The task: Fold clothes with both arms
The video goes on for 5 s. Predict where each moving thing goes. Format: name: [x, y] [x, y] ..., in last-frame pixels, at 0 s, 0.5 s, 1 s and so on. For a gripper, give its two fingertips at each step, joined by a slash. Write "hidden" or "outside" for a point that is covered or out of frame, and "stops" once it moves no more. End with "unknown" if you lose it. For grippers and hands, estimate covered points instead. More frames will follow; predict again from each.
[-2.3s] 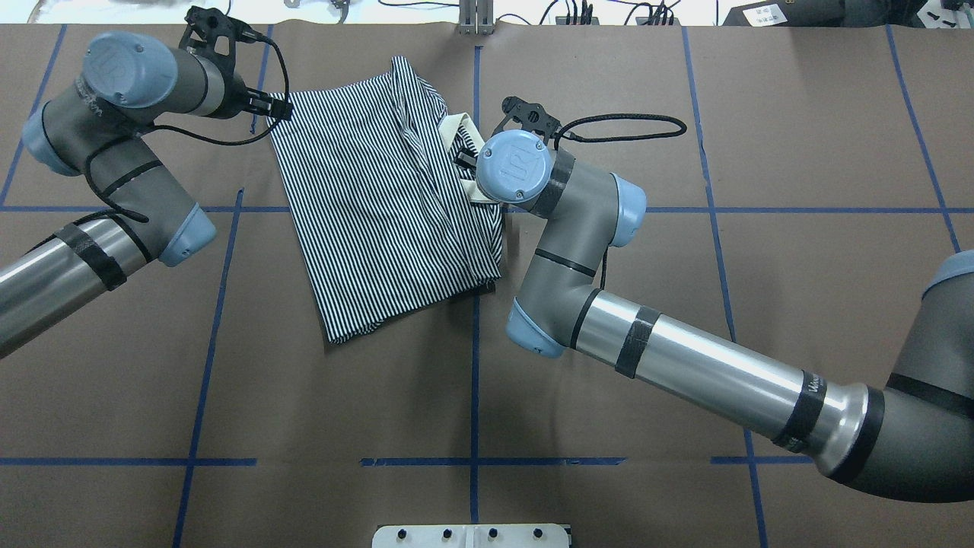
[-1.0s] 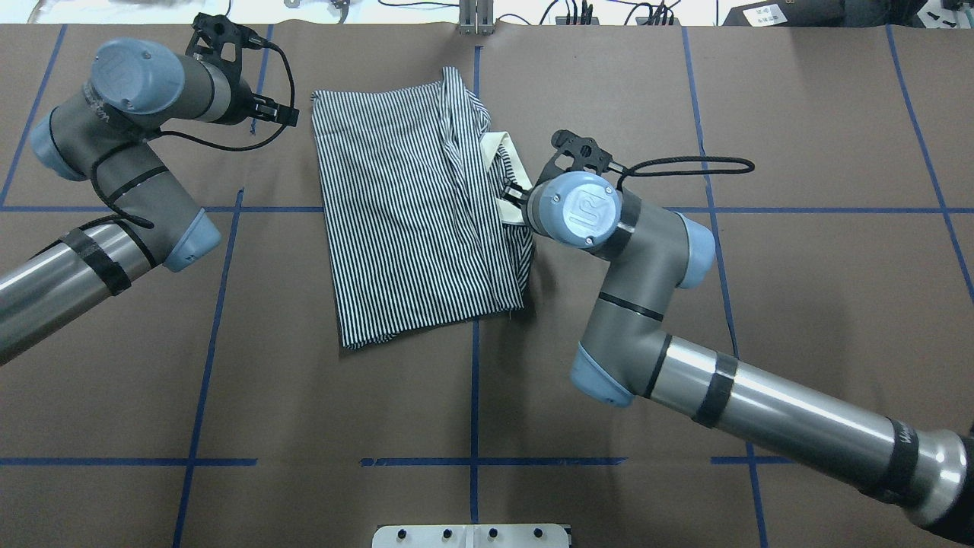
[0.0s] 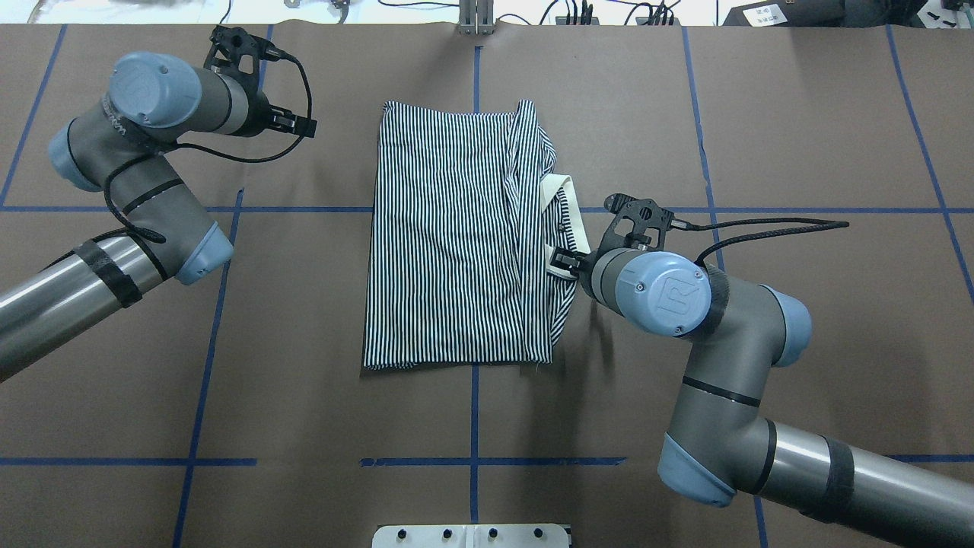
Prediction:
robot's left gripper: [261, 111]/[310, 127] [259, 115]/[307, 131] [258, 120]/[306, 135] [256, 122]/[305, 137] [255, 123]/[303, 138] [256, 125]/[304, 139] [257, 126]/[306, 141] [264, 133]/[312, 146] [265, 134]/[313, 147] [267, 134]/[315, 147] [274, 140]/[321, 153]
robot's right gripper: [566, 261]/[602, 273] [537, 301]/[597, 307] [521, 351]/[564, 340] [525, 358]/[548, 346] [521, 355]/[539, 344] [527, 353]/[539, 345] [543, 340]/[543, 340] [595, 350]/[595, 350] [586, 367]/[613, 356] [547, 304]/[604, 284] [539, 281]/[587, 262]

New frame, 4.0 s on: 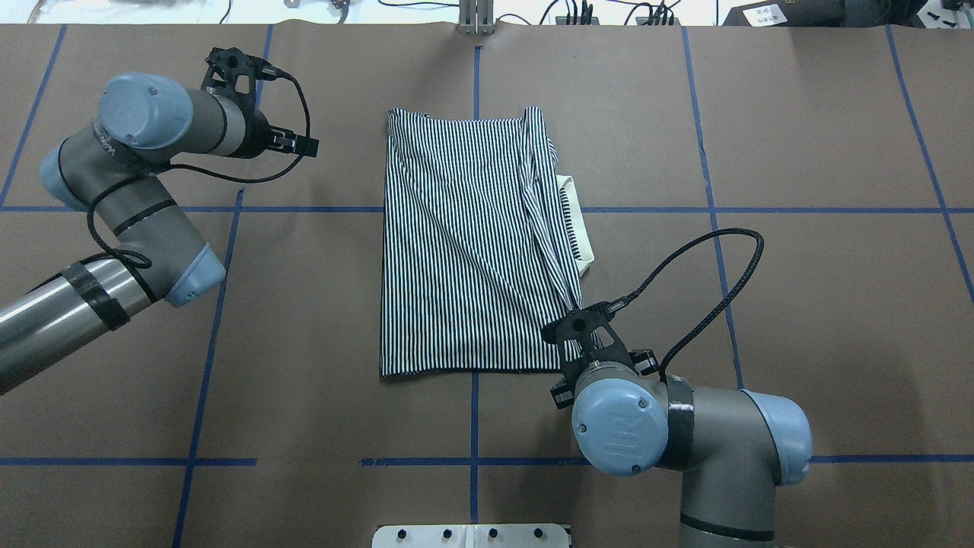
striped shirt with white collar: [481, 247] [481, 247] [481, 247] [481, 247] [481, 247] [501, 247] stops
robot's left gripper: [265, 134]/[313, 147] [266, 134]/[315, 147] [274, 140]/[321, 152] [274, 140]/[322, 153] [274, 141]/[322, 154] [274, 141]/[322, 154] [275, 140]/[323, 153] [278, 138]/[326, 151] [283, 144]/[330, 156] stops
robot's right gripper: [587, 369]/[612, 359] [549, 308]/[606, 288] [538, 281]/[587, 262] [550, 283]/[590, 265] [574, 273]/[606, 256] [622, 250]/[655, 232] [596, 235]/[647, 212] [527, 206]/[580, 189] [526, 201]/[573, 183] [556, 186]/[594, 167] [625, 151]/[663, 129]

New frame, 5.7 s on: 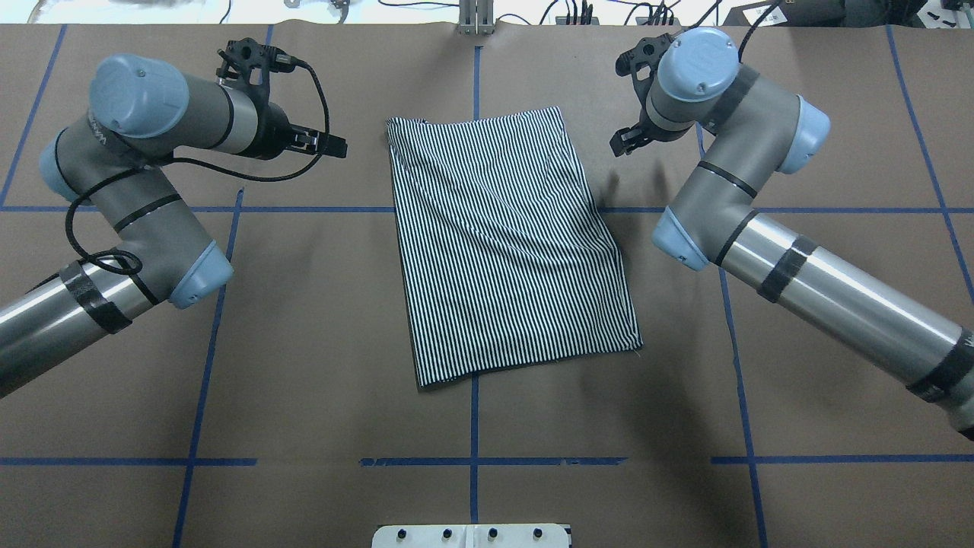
striped shirt with white collar: [505, 247] [505, 247] [505, 247] [505, 247] [505, 247] [505, 247] [505, 247] [499, 251] [492, 255] [486, 259] [481, 264]
robot's left gripper: [308, 151]/[356, 158] [346, 240]/[395, 235] [380, 325]/[428, 308] [409, 356]/[436, 344] [414, 366]/[441, 353] [416, 371]/[444, 358] [420, 372]/[446, 361] [436, 372]/[437, 371] [431, 367]/[432, 367] [394, 371]/[396, 370] [387, 377]/[388, 377]
robot's right gripper: [625, 157]/[673, 140] [645, 195]/[691, 201] [656, 217]/[695, 240] [636, 224]/[677, 250] [637, 224]/[677, 250] [637, 224]/[677, 250] [637, 224]/[678, 250] [638, 224]/[678, 250] [630, 231]/[671, 258] [587, 285]/[630, 314] [531, 339]/[571, 368]

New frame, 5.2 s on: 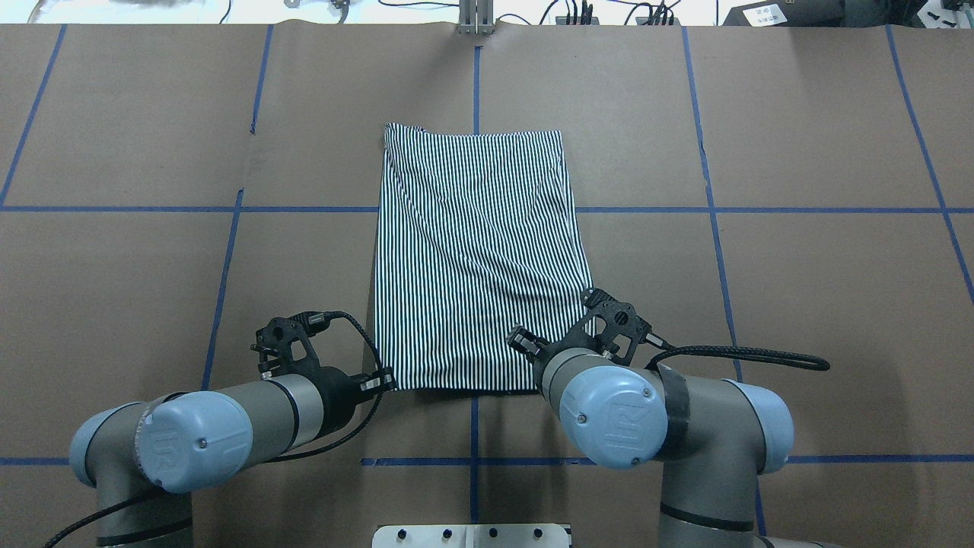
striped shirt with white collar: [481, 265] [481, 265] [481, 265] [481, 266] [481, 266] [481, 268] [481, 271] [480, 274] [467, 315] [460, 324] [460, 308]
robot's left gripper: [387, 378]/[389, 378] [389, 379]/[390, 378] [390, 381]/[391, 380] [391, 383]/[392, 383] [391, 383]/[392, 383] [391, 385]/[393, 384] [392, 385]/[394, 385] [396, 384]/[397, 384] [381, 398]/[382, 397] [387, 389]/[389, 388] [379, 287]/[381, 287]
robot's right gripper: [525, 340]/[565, 368] [527, 335]/[569, 358] [526, 342]/[563, 360] [531, 347]/[564, 363] [532, 351]/[565, 367] [533, 357]/[562, 371] [544, 366]/[547, 367] [534, 361]/[537, 362] [540, 375]/[544, 376] [543, 369]/[546, 370] [530, 298]/[533, 299]

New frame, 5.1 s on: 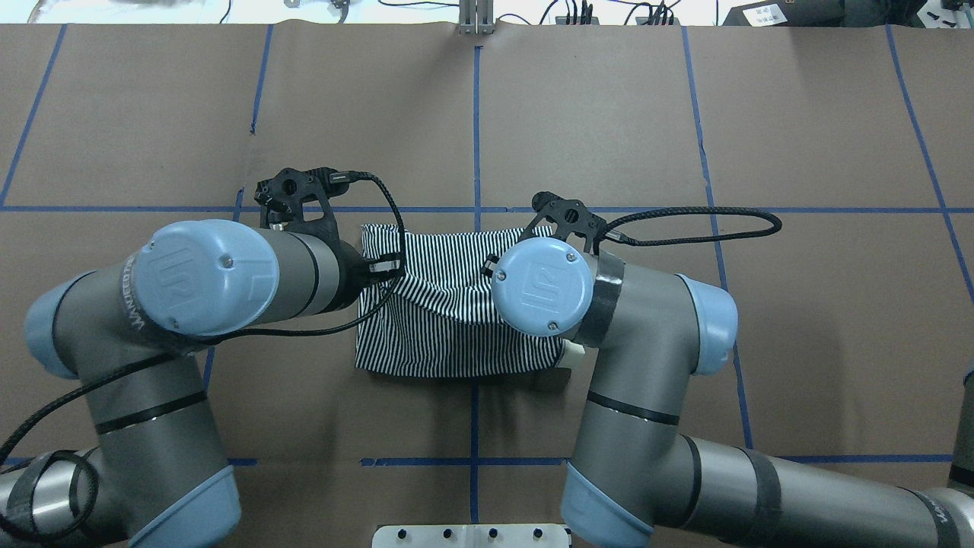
striped shirt with white collar: [460, 304] [459, 296] [458, 291] [458, 288] [459, 284] [461, 280] stops
robot's left gripper: [378, 272]/[380, 272] [373, 225]/[375, 225] [369, 222]/[371, 222] [346, 209]/[381, 208] [318, 191]/[373, 195] [318, 191]/[373, 195] [318, 191]/[373, 195] [319, 196]/[374, 198] [345, 245]/[398, 244] [348, 244]/[400, 244] [311, 193]/[363, 198]
robot's right gripper: [526, 286]/[529, 287] [513, 248]/[515, 249] [504, 228]/[507, 230] [473, 210]/[511, 223] [455, 256]/[511, 265] [469, 264]/[523, 266] [512, 184]/[564, 181] [548, 132]/[602, 125] stops

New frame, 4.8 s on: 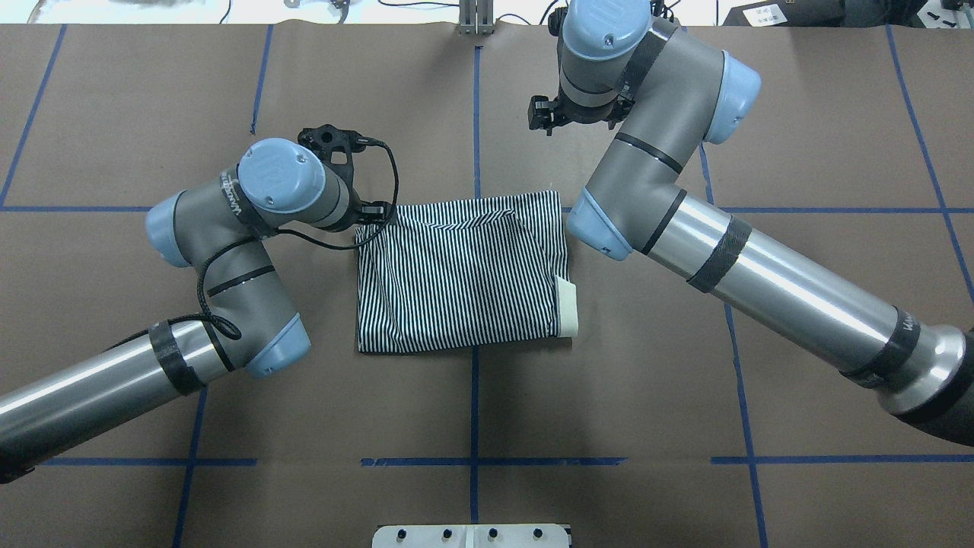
striped shirt with white collar: [463, 274] [463, 274] [463, 274] [463, 274] [463, 274] [463, 274] [463, 274] [453, 277] [441, 282] stops
robot's left gripper: [330, 217]/[382, 220] [292, 161]/[344, 171] [301, 206]/[352, 217] [356, 303]/[384, 302] [363, 322]/[384, 321] [359, 322]/[380, 321] [364, 321]/[374, 321] [354, 323]/[354, 323] [332, 330]/[333, 330] [283, 298]/[324, 305] [145, 221]/[199, 247]
robot's right gripper: [550, 130]/[607, 124] [553, 132]/[609, 126] [560, 137]/[616, 131] [562, 141]/[618, 135] [561, 143]/[617, 137] [561, 146]/[617, 139] [561, 147]/[617, 141] [565, 149]/[621, 143] [570, 153]/[625, 147] [615, 158]/[671, 153] [790, 175]/[846, 158]

